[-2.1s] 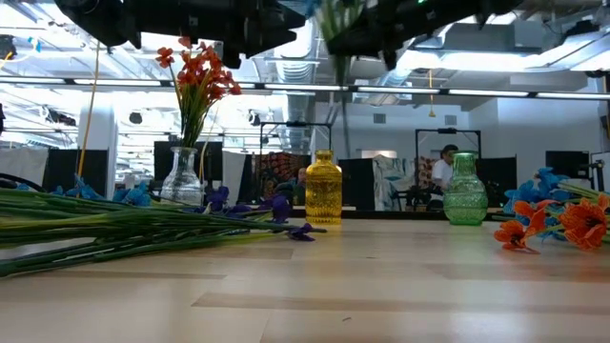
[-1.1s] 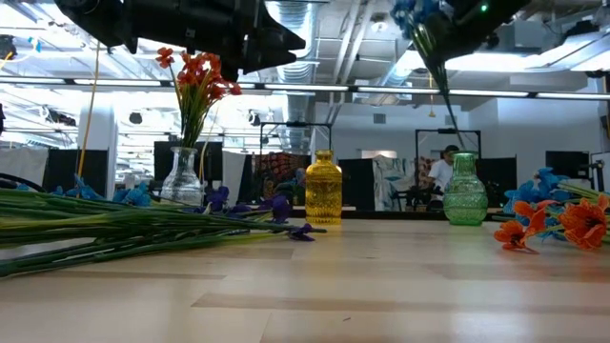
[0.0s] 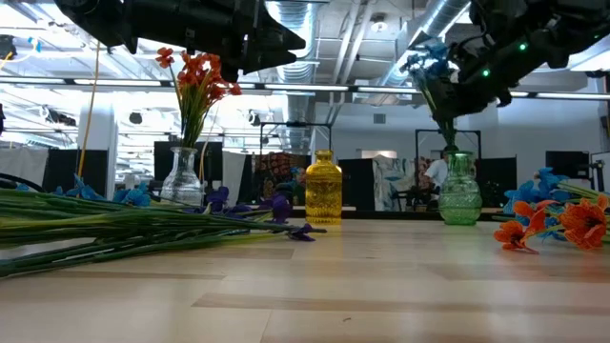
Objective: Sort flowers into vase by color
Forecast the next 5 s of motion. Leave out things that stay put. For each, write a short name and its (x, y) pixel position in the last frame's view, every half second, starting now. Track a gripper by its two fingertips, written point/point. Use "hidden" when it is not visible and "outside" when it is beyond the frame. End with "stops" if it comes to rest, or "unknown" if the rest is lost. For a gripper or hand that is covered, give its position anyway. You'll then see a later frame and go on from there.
small blue flower bunch: (442, 111) (442, 112) (443, 115) (446, 121) stops
robot's left gripper: (296, 57)/(305, 45) (296, 57)/(305, 45) (296, 57)/(305, 45) (296, 57)/(305, 45) (296, 57)/(305, 45) (296, 57)/(305, 45) (296, 57)/(305, 45) (295, 59)/(304, 48) (294, 61)/(303, 50) (280, 107)/(290, 101) (226, 175)/(234, 176)
robot's right gripper: (435, 118)/(437, 117) (436, 121)/(440, 120) (433, 121)/(443, 120) (439, 130)/(457, 129) (449, 127)/(465, 126) (459, 123)/(474, 123) (473, 133)/(488, 134) (472, 131)/(485, 135) (474, 126)/(486, 133) (457, 105)/(466, 117) (421, 114)/(429, 124)

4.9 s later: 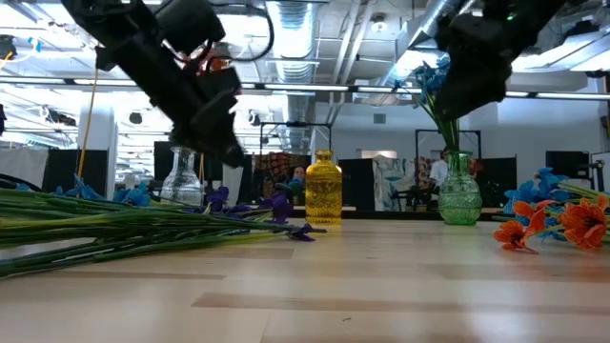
large blue flower bunch: (143, 203) (143, 203) (142, 203) (140, 203) (141, 202) (205, 163) (222, 135) (231, 123) (231, 118) (232, 115) (238, 97)
robot's left gripper: (237, 166)/(246, 166) (201, 196)/(208, 199) (180, 213)/(187, 217) (178, 218)/(181, 220) (182, 217)/(182, 218) (247, 152)/(247, 152) (266, 125)/(266, 125) (278, 114)/(278, 113) (279, 110)/(280, 109) (282, 107)/(283, 106) (287, 105)/(291, 93)
robot's right gripper: (432, 112)/(440, 122) (385, 119)/(393, 127) (377, 145)/(386, 150) (369, 139)/(378, 145) (367, 137)/(376, 143) (345, 107)/(350, 114) (323, 72)/(323, 70) (289, 106)/(285, 84) (294, 128)/(287, 101) (292, 120)/(288, 105) (295, 121)/(294, 118)

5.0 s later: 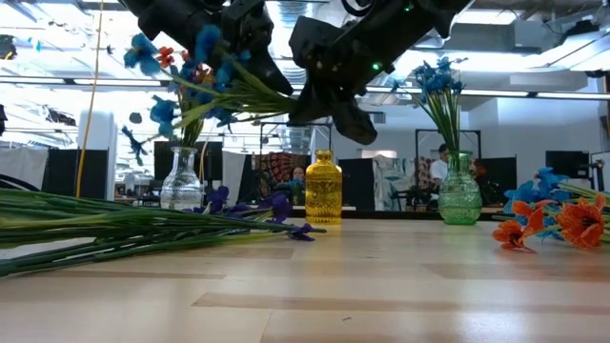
large blue flower bunch: (238, 97) (308, 78) (389, 58) (428, 49) (426, 25) (422, 4) (474, 17) (472, 36) (465, 46) (458, 58) (456, 69)
robot's left gripper: (287, 105)/(291, 93) (277, 78)/(281, 64) (273, 80)/(276, 66) (276, 81)/(279, 67) (276, 80)/(279, 67) (276, 79)/(279, 65) (275, 80)/(279, 67) (278, 76)/(282, 63) stops
robot's right gripper: (295, 121)/(294, 118) (353, 110)/(352, 109) (400, 89)/(401, 89) (429, 83)/(431, 83) (414, 33)/(416, 33) (412, 18)/(414, 18) (455, 30)/(457, 30) (454, 52)/(456, 53) (448, 66)/(449, 66) (440, 79)/(441, 79) (439, 92)/(441, 92)

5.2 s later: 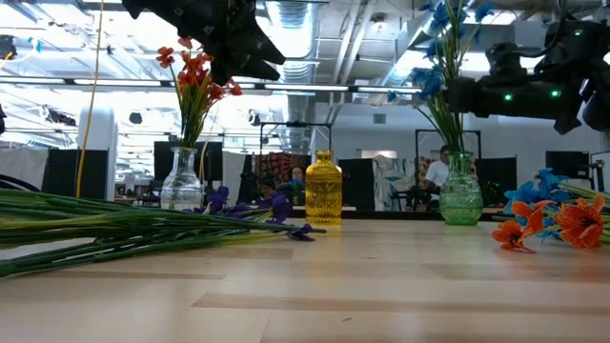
small blue flower bunch: (446, 124) (449, 124) (451, 125) (451, 125) (451, 125) (453, 124) (454, 124) (457, 124) (460, 125) stops
large blue flower bunch: (455, 73) (456, 76) (458, 79) (463, 82) (470, 83) (474, 85) (475, 87) (471, 91) (464, 96) (458, 101) (454, 104)
robot's right gripper: (438, 95)/(441, 95) (444, 99)/(447, 99) (444, 99)/(448, 99) (442, 105)/(454, 106) (451, 111)/(467, 113) (460, 115)/(477, 116) (463, 114)/(481, 115) (464, 113)/(481, 110) (461, 131)/(477, 123) (462, 142)/(475, 130) (458, 137)/(471, 126)

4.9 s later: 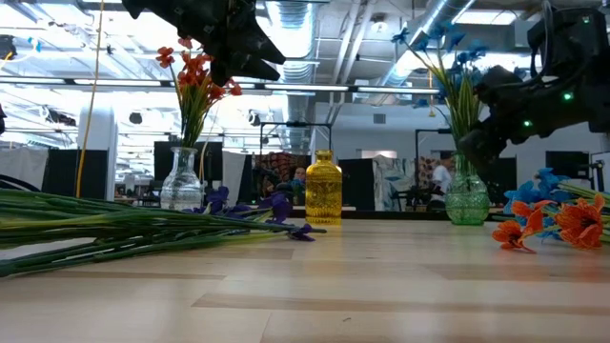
large blue flower bunch: (457, 101) (448, 110) (447, 111) (448, 112) stops
robot's left gripper: (278, 76)/(283, 63) (278, 76)/(283, 62) (278, 76)/(283, 62) (278, 76)/(283, 62) (289, 58)/(293, 43) (287, 60)/(292, 46) (287, 61)/(292, 46) (259, 96)/(264, 80) (202, 103)/(206, 80) (178, 141)/(181, 115) (154, 224)/(157, 208)
robot's right gripper: (461, 141)/(474, 129) (442, 126)/(455, 116) (443, 125)/(460, 117) (443, 151)/(454, 137) (448, 139)/(461, 124) (448, 133)/(462, 121) (460, 124)/(475, 111) (460, 109)/(475, 104) (456, 106)/(470, 102) (422, 68)/(427, 70) (393, 19)/(389, 29)

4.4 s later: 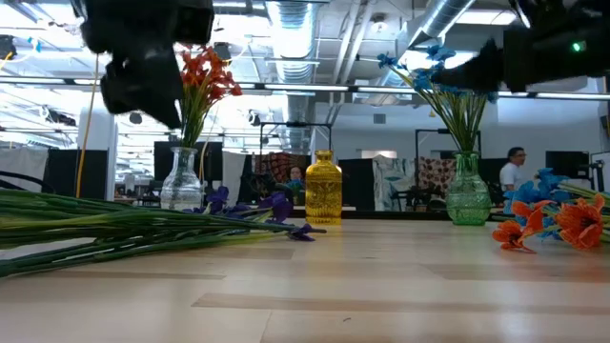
purple flower bunch: (81, 218) (81, 218) (81, 218) (84, 219) (88, 221) (102, 184) (142, 117) (176, 64) (204, 36) (225, 25) (247, 15)
purple flower bunch: (167, 234) (168, 234) (168, 234) (173, 235) stops
robot's left gripper: (179, 124)/(183, 98) (154, 221)/(157, 205) (152, 226)/(153, 210) (153, 223)/(154, 214) (146, 219)/(146, 218) (176, 169)/(176, 169) (243, 123)/(243, 122) (301, 76)/(301, 75) (308, 64)/(308, 64) (309, 63)/(309, 63) (325, 59)/(328, 22)
robot's right gripper: (430, 79)/(437, 80) (401, 22)/(397, 32) (345, 28)/(346, 36) (314, 44)/(318, 49) (315, 47)/(319, 51) (316, 50)/(319, 53) (324, 44)/(317, 41) (333, 87)/(321, 67) (329, 94)/(323, 81) (326, 92)/(324, 87) (331, 69)/(330, 68)

